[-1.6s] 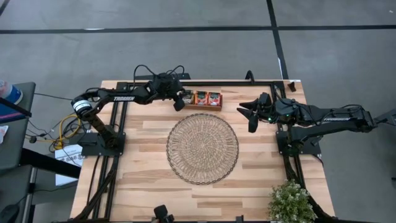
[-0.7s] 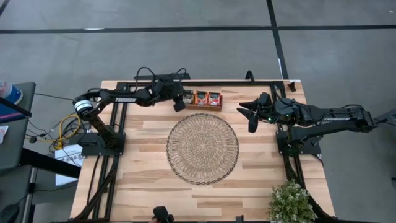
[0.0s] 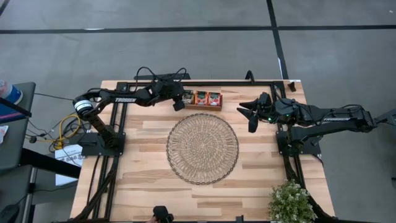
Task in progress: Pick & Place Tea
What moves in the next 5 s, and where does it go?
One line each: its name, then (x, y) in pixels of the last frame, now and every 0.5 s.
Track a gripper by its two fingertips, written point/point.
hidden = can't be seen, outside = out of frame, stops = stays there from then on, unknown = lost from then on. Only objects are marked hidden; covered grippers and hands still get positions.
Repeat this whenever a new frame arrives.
robot's left gripper: (183, 87)/(186, 92) (187, 84)/(189, 89) (185, 89)/(187, 94) (182, 87)/(184, 92) (171, 91)/(174, 95) (157, 111)/(159, 115) (153, 120)/(153, 124) (152, 119)/(152, 123) (154, 118)/(154, 122) stops
robot's right gripper: (237, 108)/(239, 104) (237, 108)/(239, 104) (237, 109)/(239, 105) (237, 109)/(239, 105) (238, 108)/(240, 104) (246, 114)/(248, 110) (240, 126)/(241, 123) (251, 128)/(250, 125) (249, 133)/(248, 129) (248, 131)/(247, 127) (247, 129)/(247, 125)

